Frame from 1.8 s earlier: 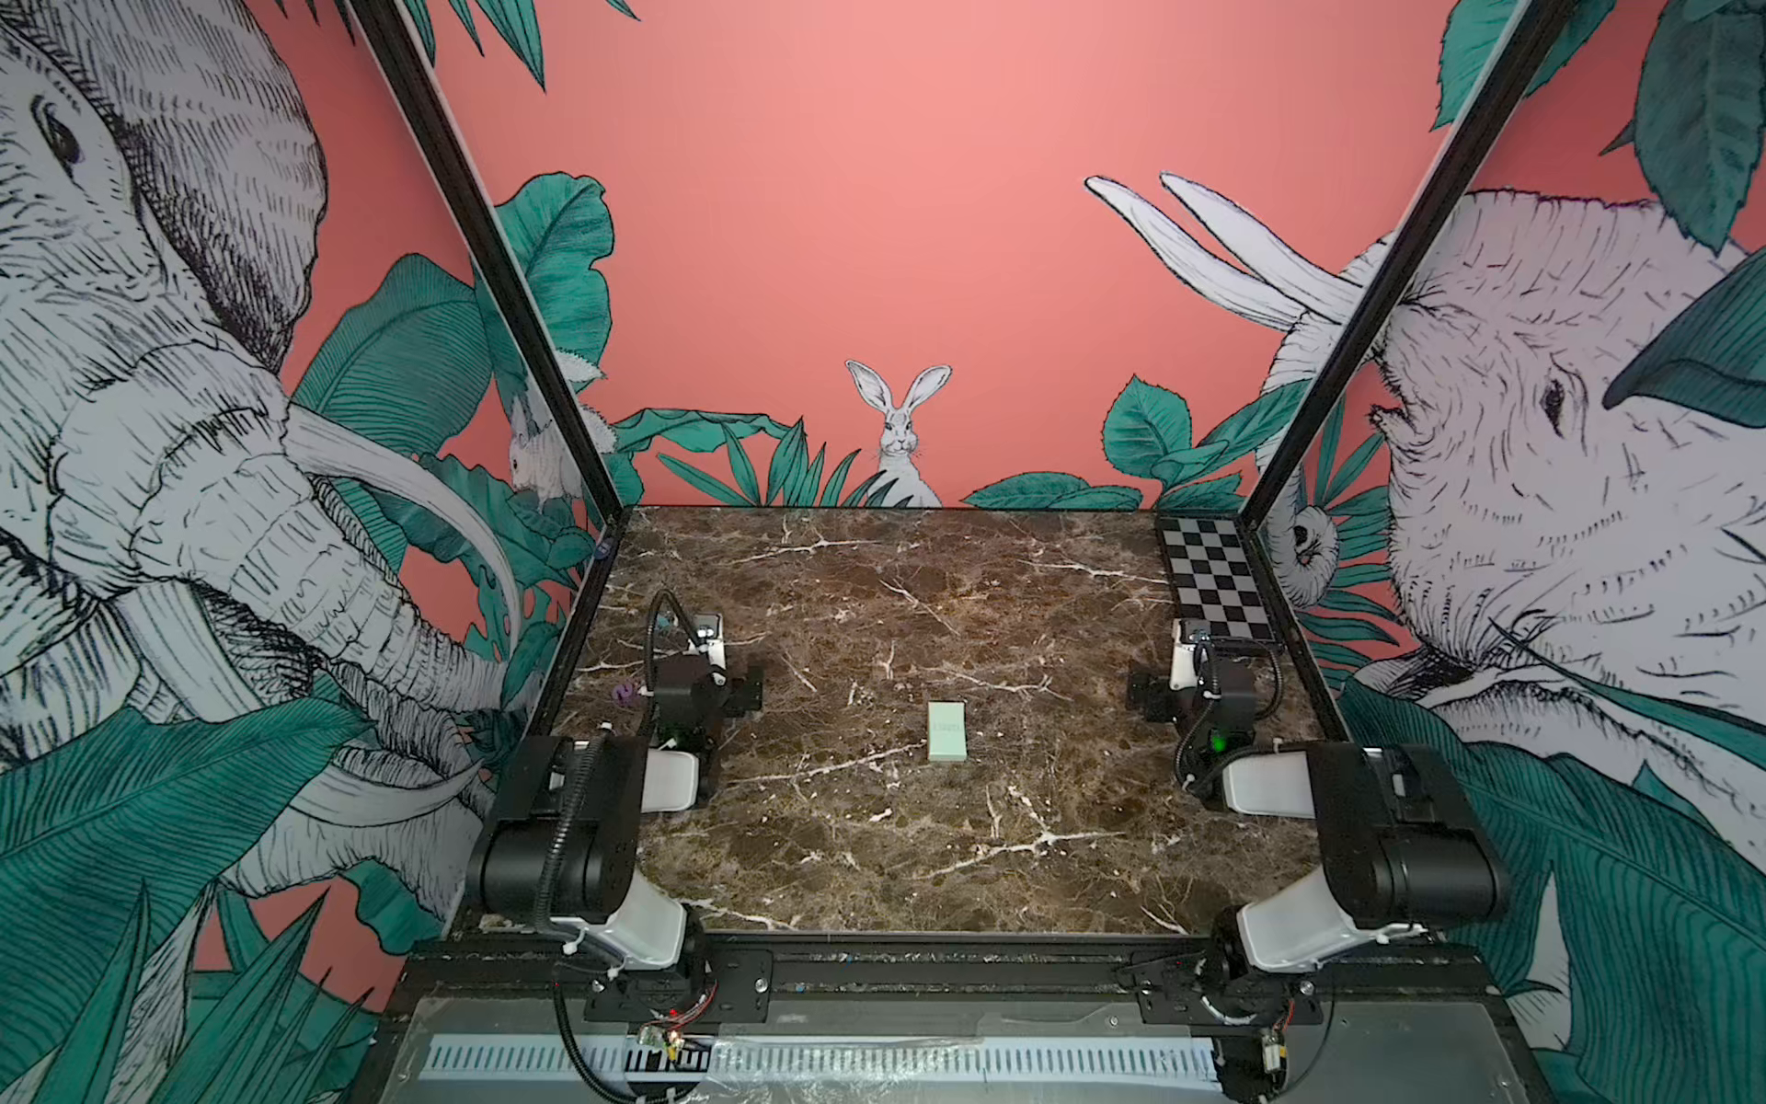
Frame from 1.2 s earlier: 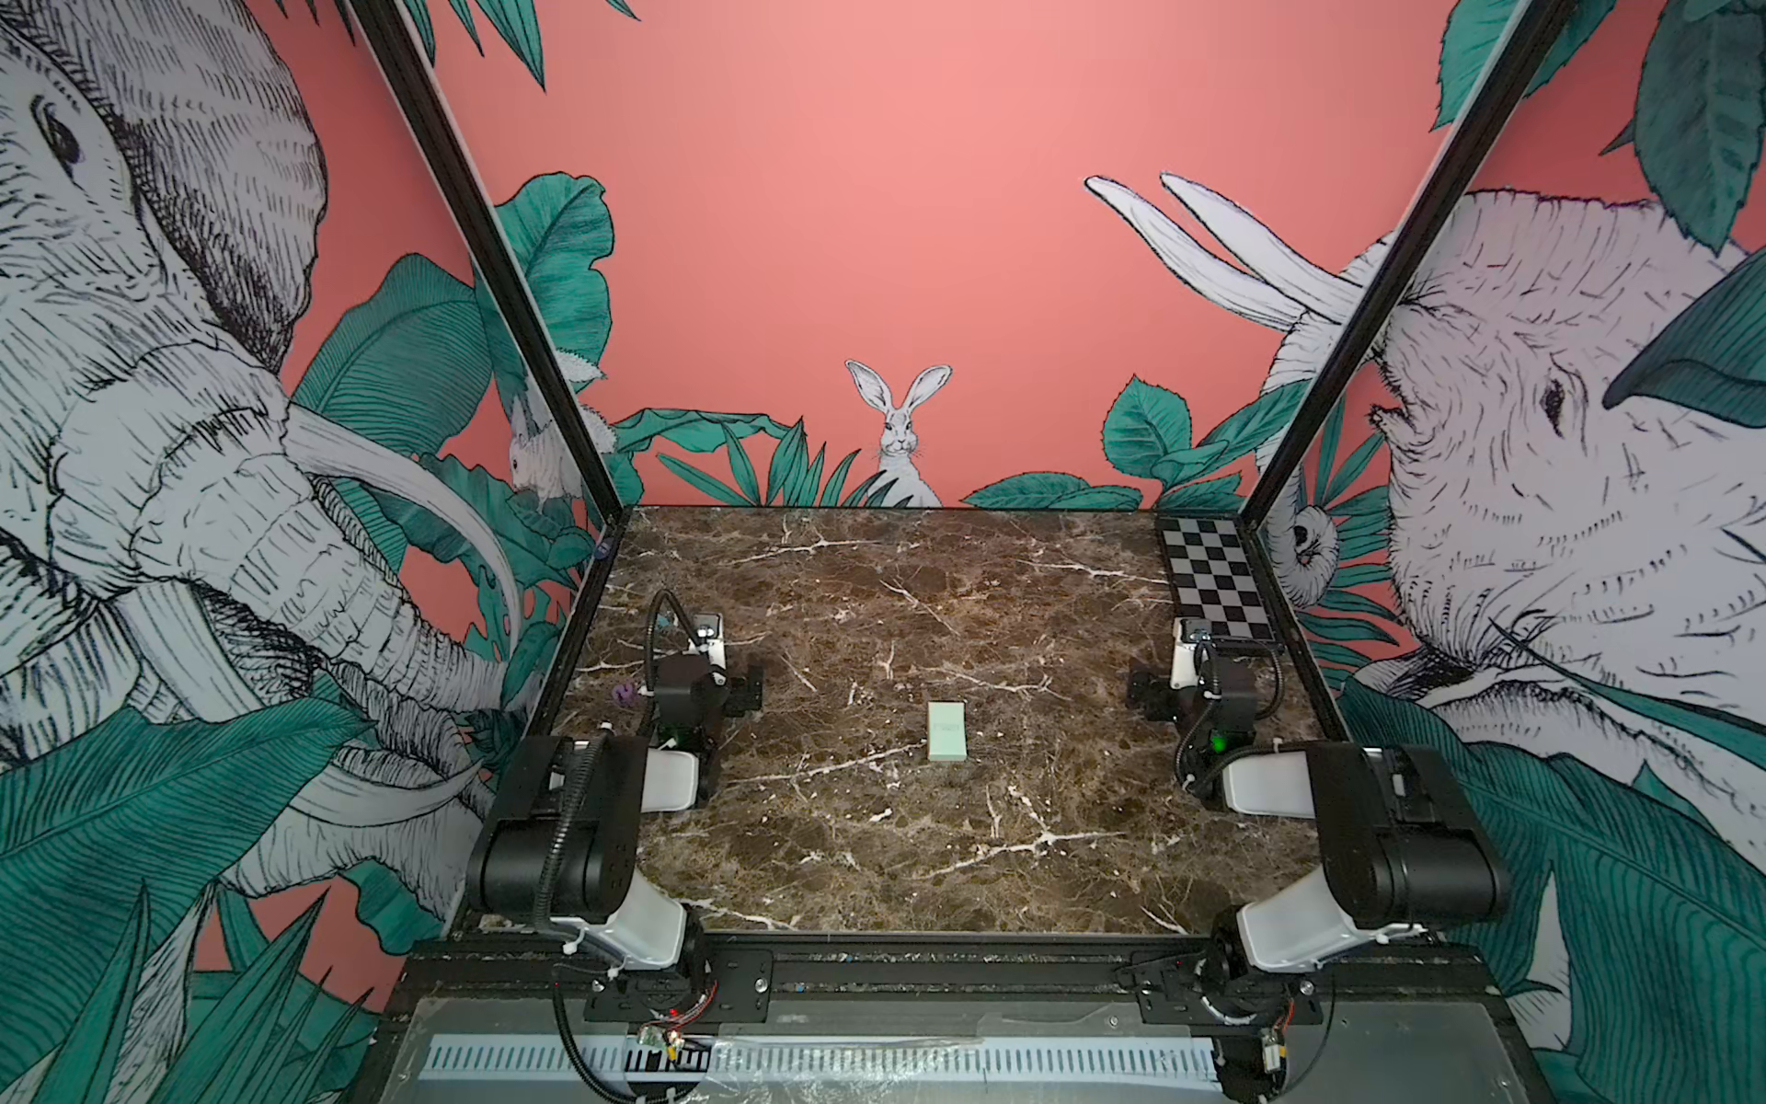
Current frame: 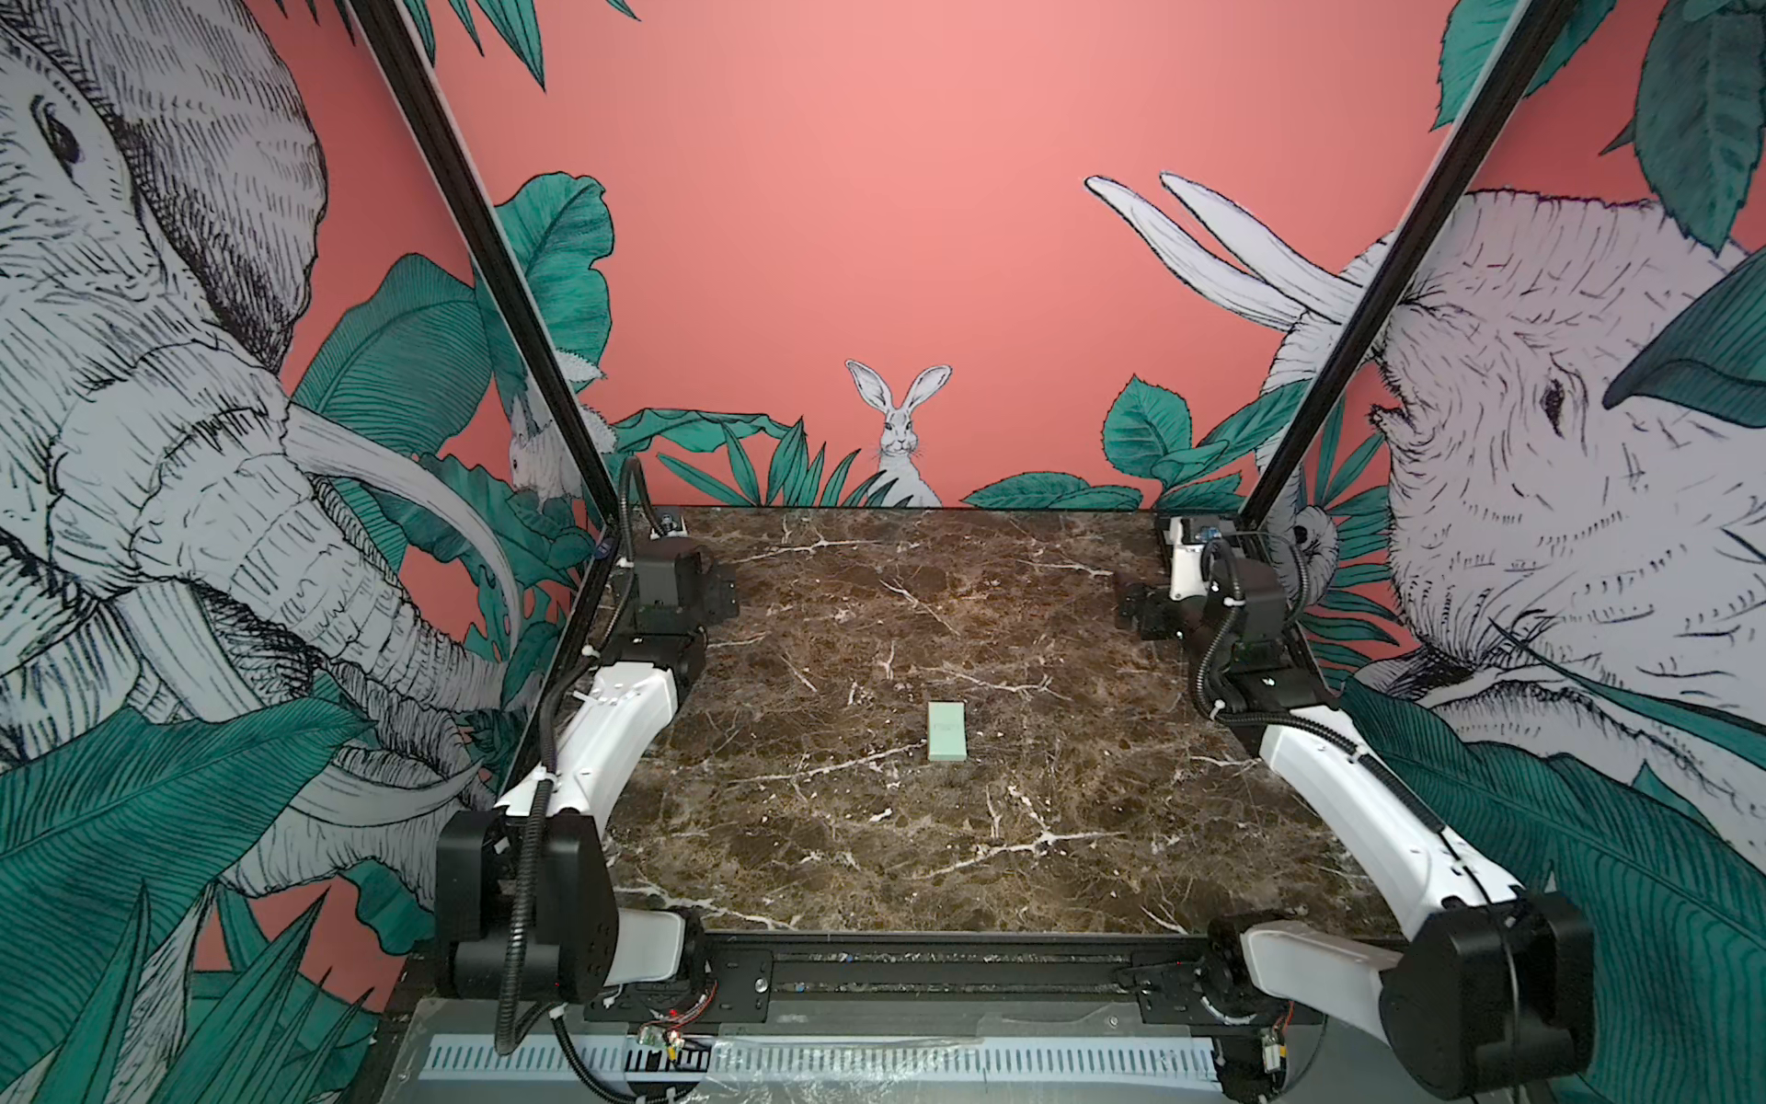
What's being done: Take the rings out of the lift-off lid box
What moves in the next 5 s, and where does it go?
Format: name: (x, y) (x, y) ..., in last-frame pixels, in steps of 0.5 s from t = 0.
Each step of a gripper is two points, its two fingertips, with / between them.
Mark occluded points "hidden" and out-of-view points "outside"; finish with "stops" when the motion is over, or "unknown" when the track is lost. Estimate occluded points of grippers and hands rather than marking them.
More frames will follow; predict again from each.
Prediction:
mint green box lid: (946, 729) (946, 729) (946, 729) (946, 729) (946, 729) (948, 729) (951, 731) (964, 689) (968, 620) (963, 582) (955, 571)
tan box base with black insert: (946, 734) (946, 734) (946, 734) (946, 734) (946, 734) (948, 734) (951, 736) (962, 694) (960, 622) (952, 584) (944, 574)
robot's left gripper: (643, 582)/(715, 574) (694, 630)/(767, 625) (716, 659)/(787, 652) (721, 660)/(792, 655) (724, 664)/(794, 659) (723, 668)/(793, 663) (723, 668)/(793, 664) (772, 671)/(837, 665) (869, 627)/(888, 609) (934, 587)/(932, 574) (936, 585)/(931, 574)
robot's right gripper: (1114, 574)/(1179, 571) (956, 680)/(1016, 664) (912, 719)/(970, 705) (920, 726)/(972, 717) (920, 722)/(964, 716) (922, 726)/(963, 721) (930, 728)/(960, 724) (939, 695)/(967, 694) (960, 606)/(980, 613) (949, 573)/(958, 584) (948, 563)/(953, 574)

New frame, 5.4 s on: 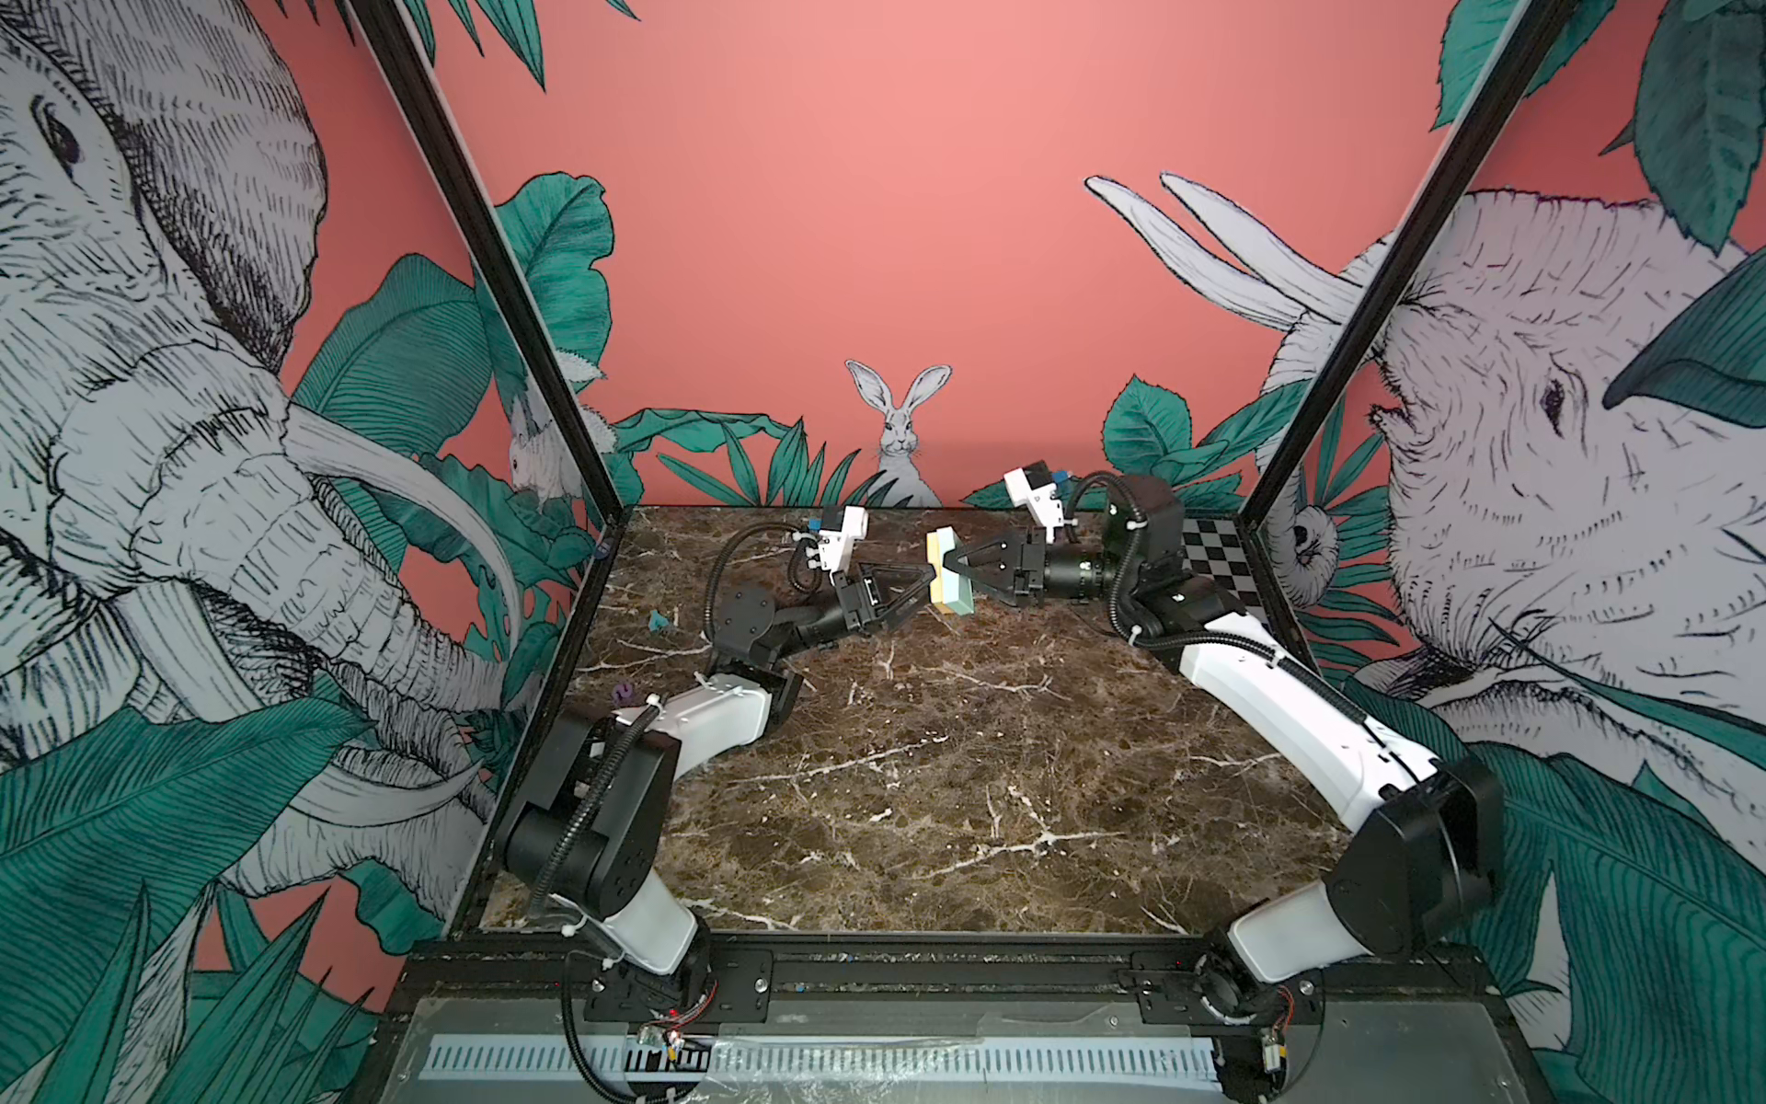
mint green box lid: (955, 571) (952, 580) (952, 574) (954, 573) (955, 571) (964, 571) (985, 571) (1022, 615) (1037, 709) (1034, 728) (1032, 726)
robot's right gripper: (947, 561)/(952, 572) (946, 571)/(951, 582) (946, 566)/(950, 577) (946, 565)/(949, 577) (951, 564)/(953, 576) (957, 563)/(958, 576) (977, 559)/(979, 573) (1009, 604)/(1025, 616) (1015, 705)/(1044, 708) (1012, 720)/(1046, 721) (1011, 674)/(1061, 669)

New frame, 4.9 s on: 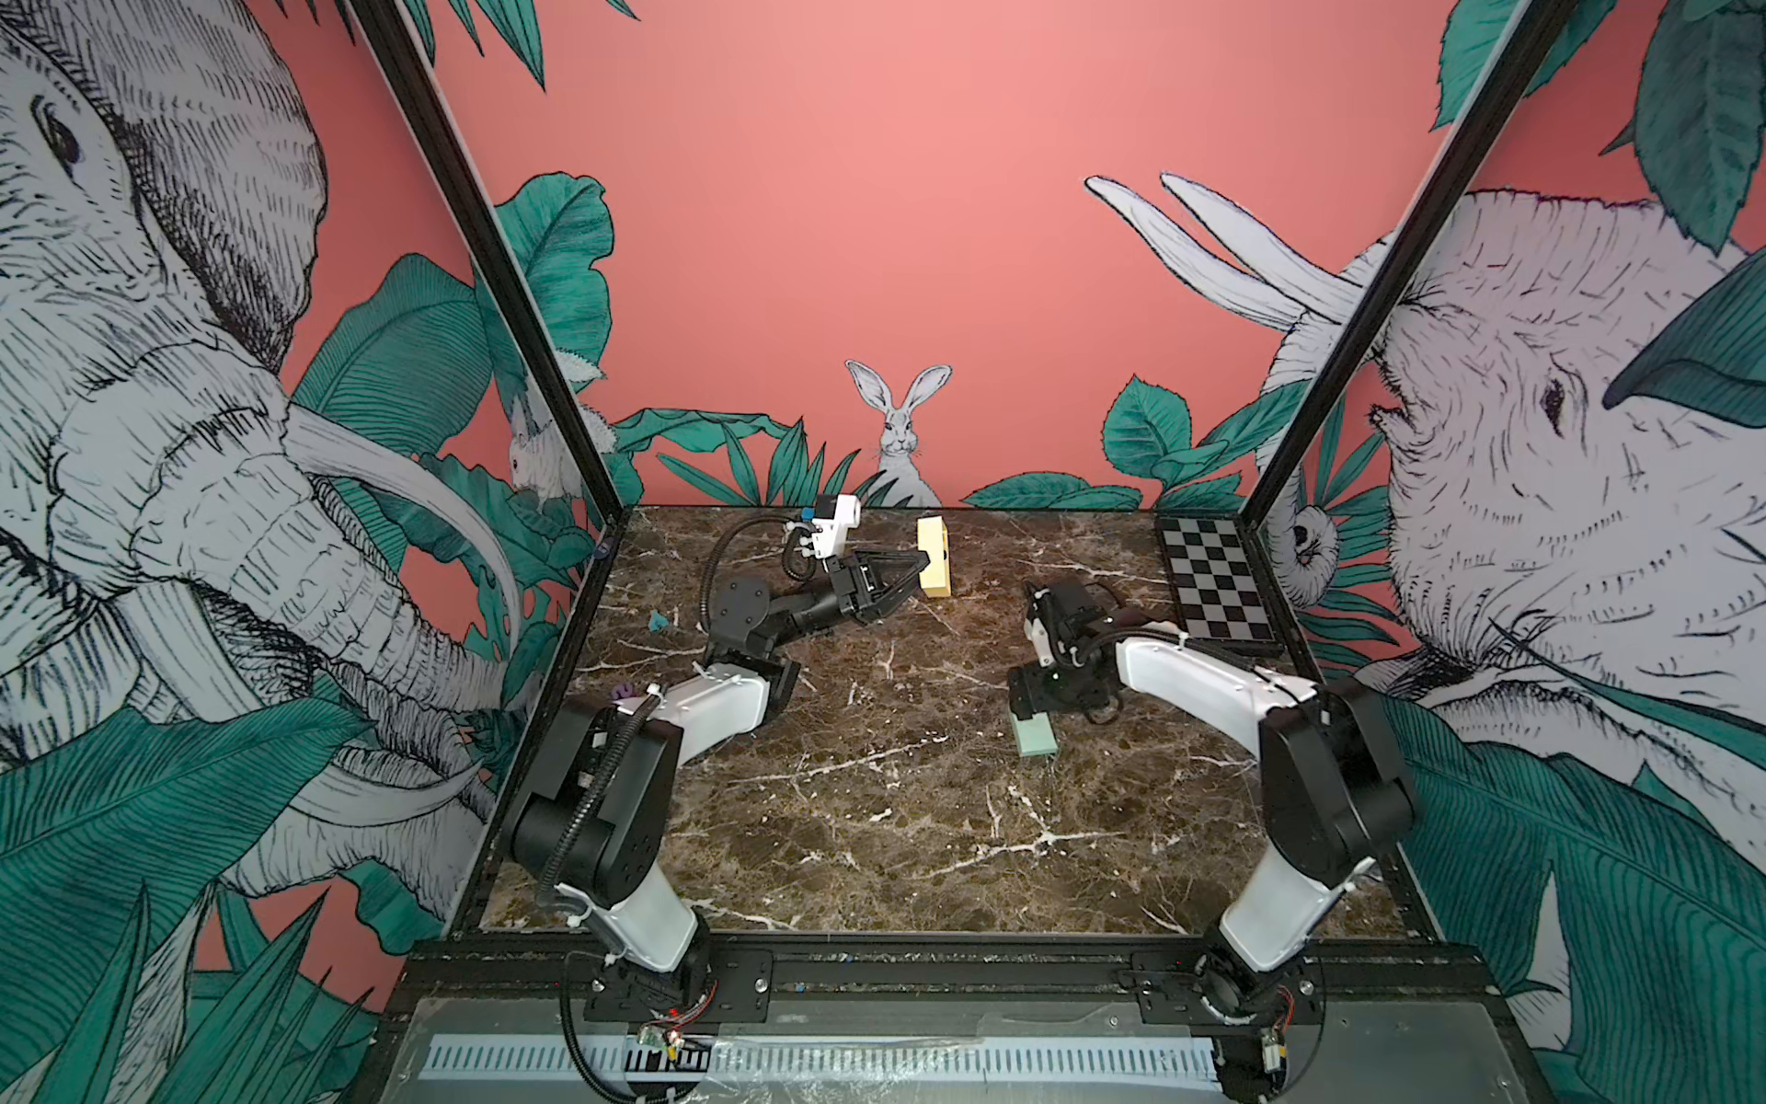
tan box base with black insert: (933, 558) (933, 558) (932, 558) (930, 558) (930, 558) (930, 558) (928, 556) (938, 568) (960, 598) (956, 695) (944, 720)
robot's left gripper: (928, 567)/(925, 559) (928, 567)/(924, 558) (928, 566)/(923, 557) (926, 567)/(921, 557) (926, 567)/(921, 558) (926, 567)/(921, 558) (926, 569)/(922, 559) (927, 570)/(920, 555) (861, 590)/(866, 566) (822, 664)/(854, 640) (803, 682)/(841, 662)
robot's right gripper: (1011, 705)/(1060, 700) (985, 566)/(1019, 574) (944, 552)/(959, 568) (943, 546)/(955, 559) (930, 543)/(939, 555) (928, 543)/(933, 555) (925, 545)/(929, 554) (926, 539)/(928, 548) (949, 580)/(962, 587) (943, 692)/(965, 696) (923, 711)/(952, 711)

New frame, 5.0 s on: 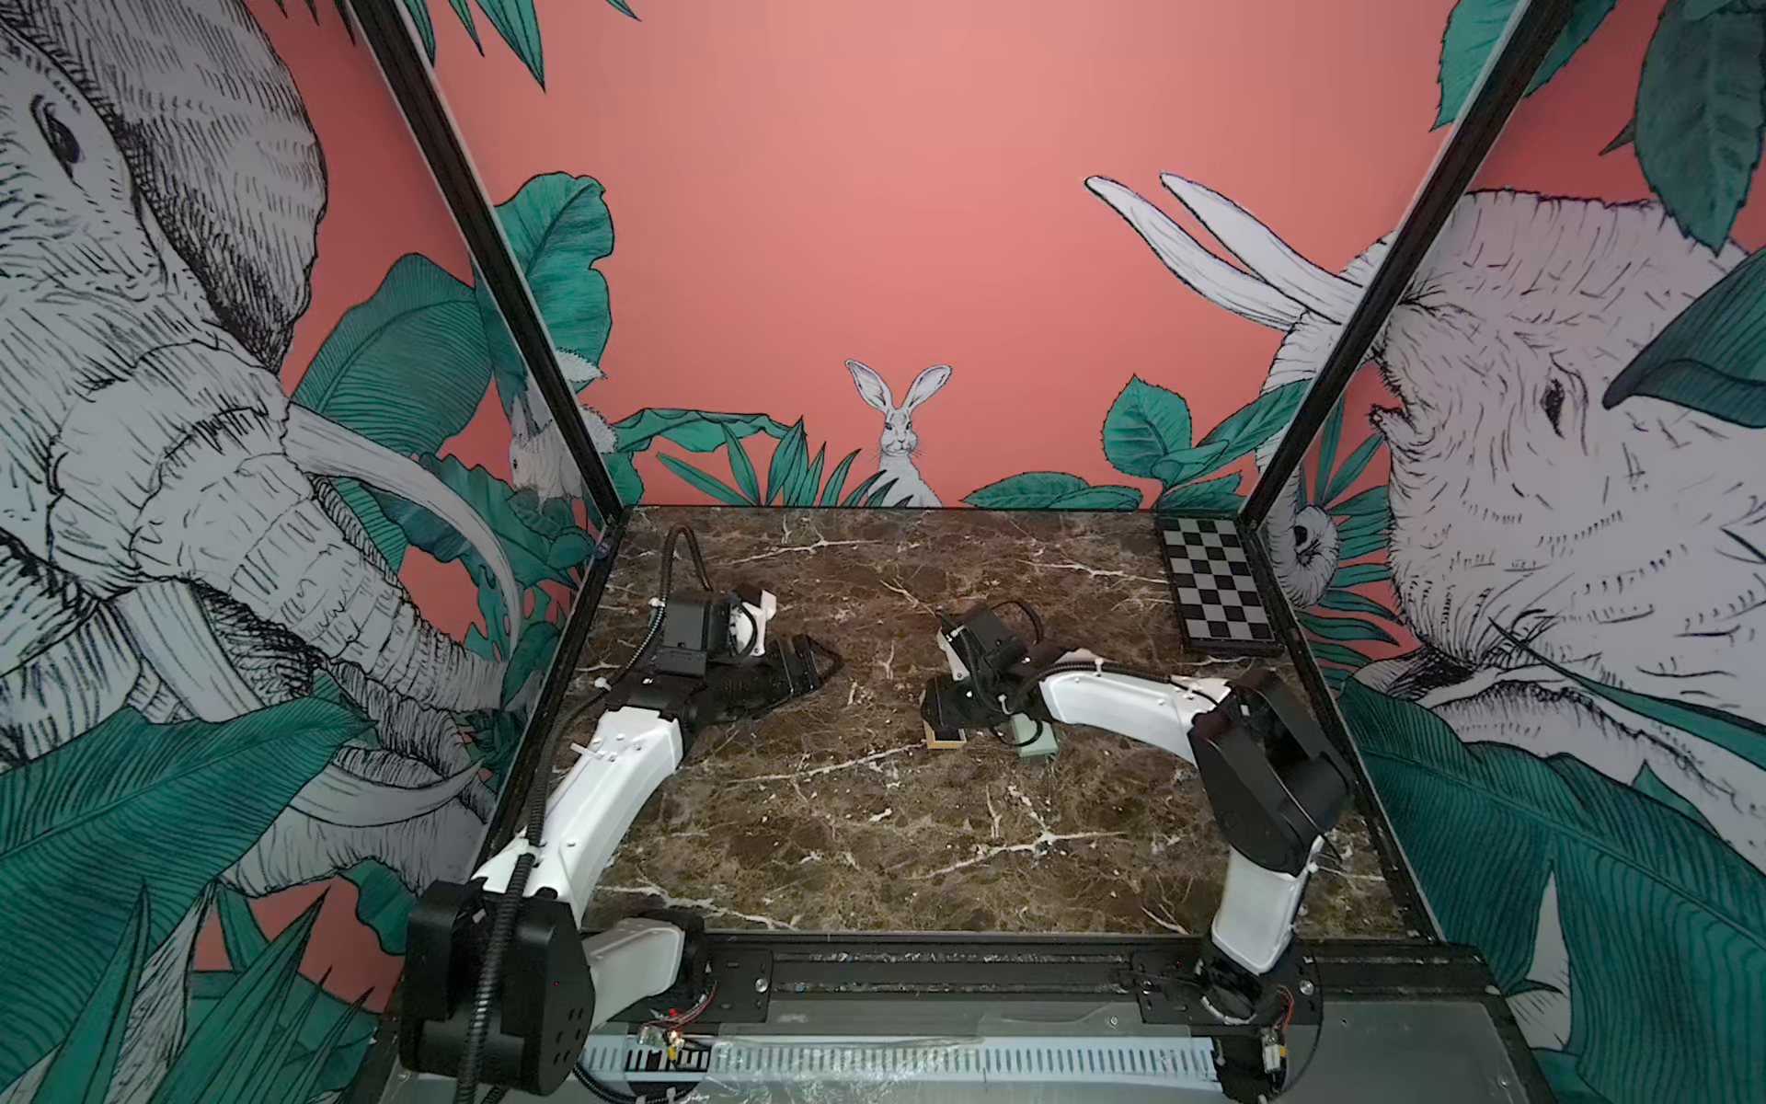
robot's left gripper: (803, 682)/(841, 662) (799, 692)/(838, 673) (868, 742)/(901, 738) (917, 733)/(940, 728) (925, 735)/(943, 732) (925, 742)/(935, 740) (924, 743)/(930, 743) (919, 740)/(937, 741) stops
robot's right gripper: (923, 711)/(952, 711) (917, 710)/(958, 714) (948, 661)/(976, 656) (960, 693)/(976, 686) (948, 700)/(963, 694) (949, 713)/(962, 707) (944, 721)/(955, 714) (939, 727)/(949, 720) stops

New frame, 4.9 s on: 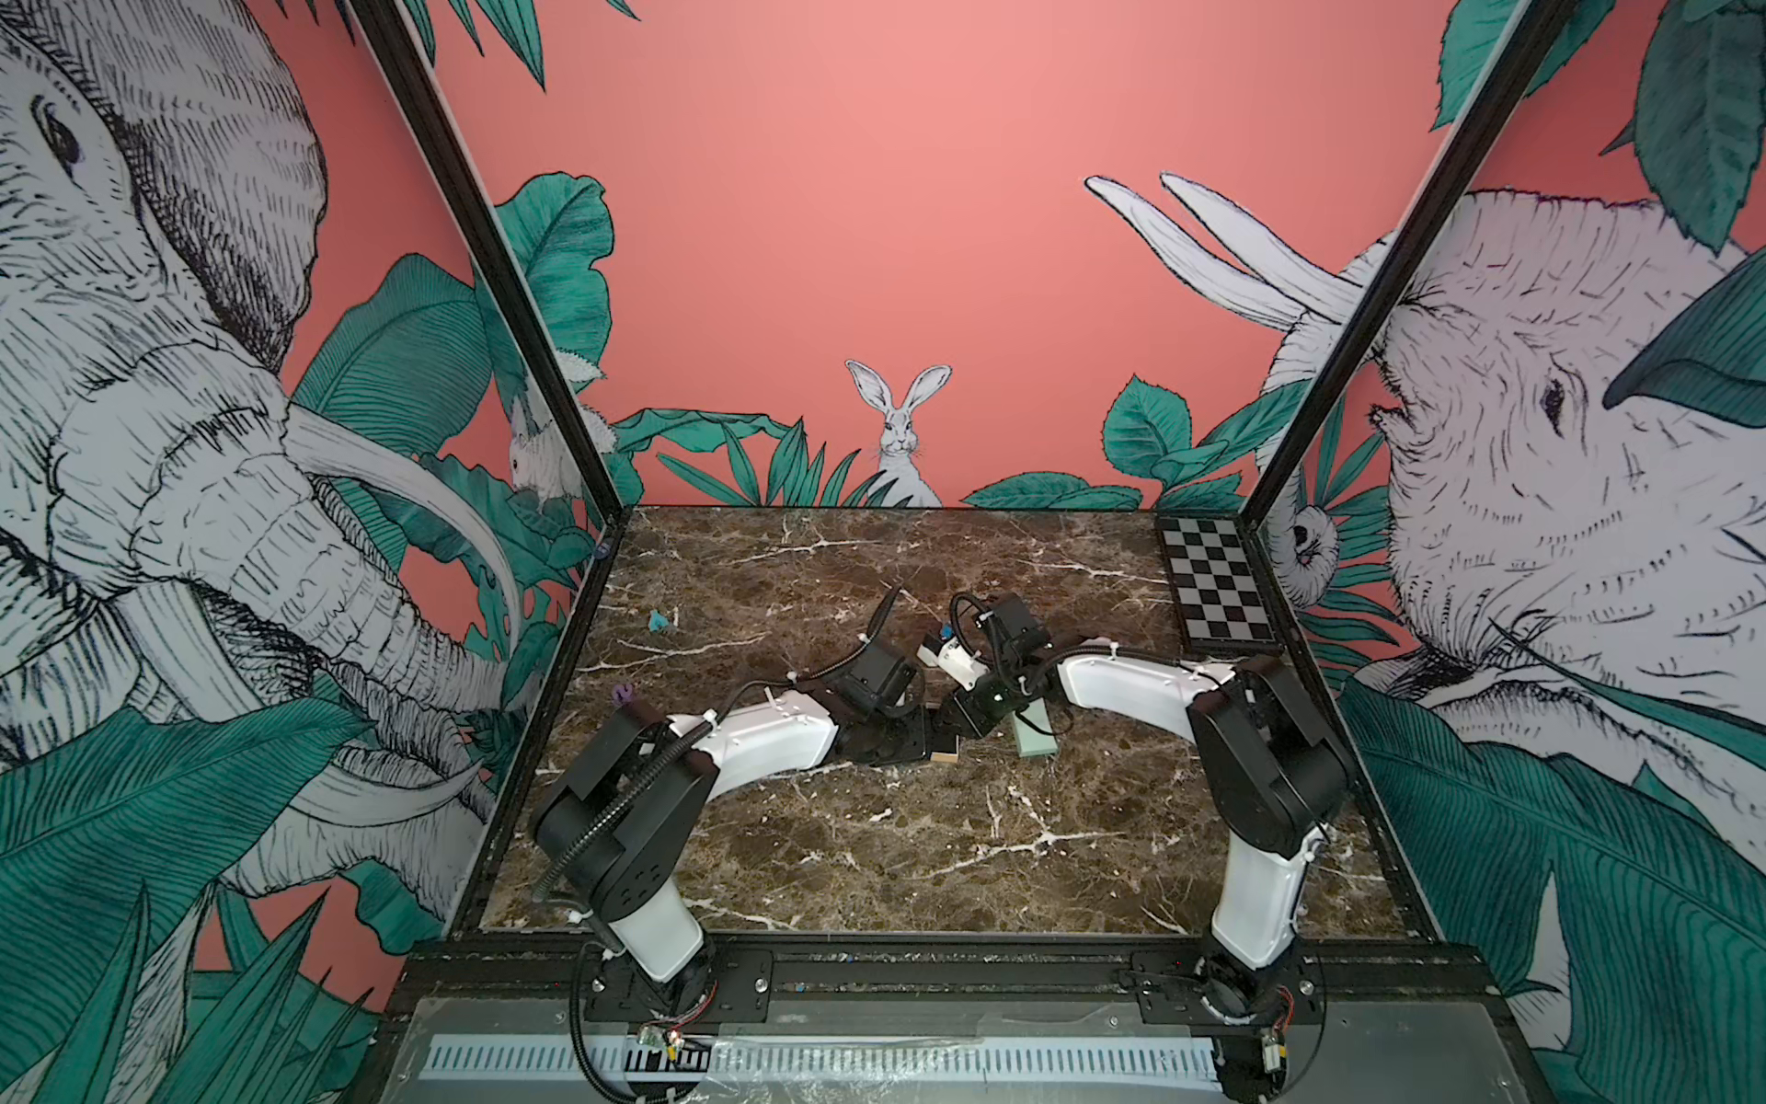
robot's left gripper: (909, 745)/(935, 741) (909, 745)/(934, 741) (906, 742)/(929, 737) (906, 745)/(928, 741) (913, 741)/(927, 738) (914, 737)/(920, 737) (910, 739)/(915, 738) (908, 739)/(913, 739) (905, 740)/(909, 739) (897, 744)/(902, 743) (880, 739)/(887, 740)

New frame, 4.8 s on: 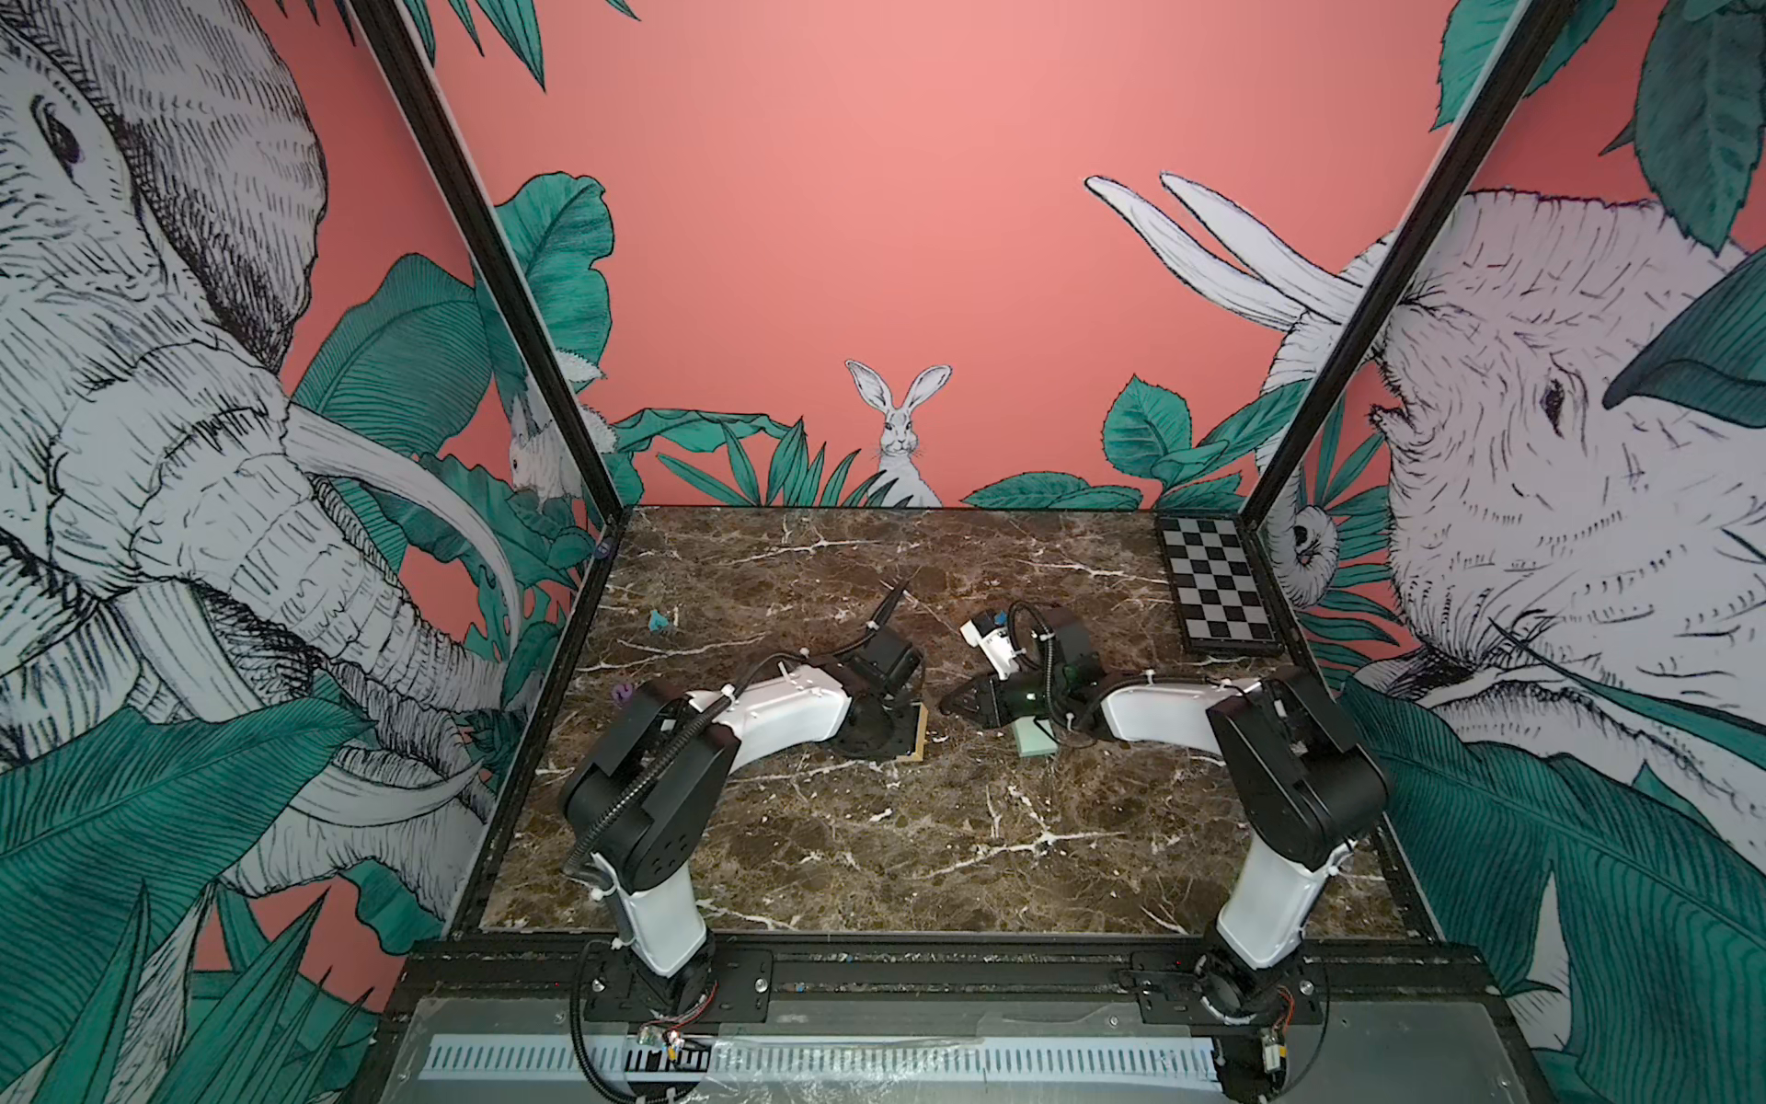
robot's right gripper: (943, 703)/(945, 703) (963, 729)/(964, 728) (962, 735)/(969, 733) (956, 698)/(970, 691) (903, 711)/(914, 702) (902, 716)/(910, 708) stops

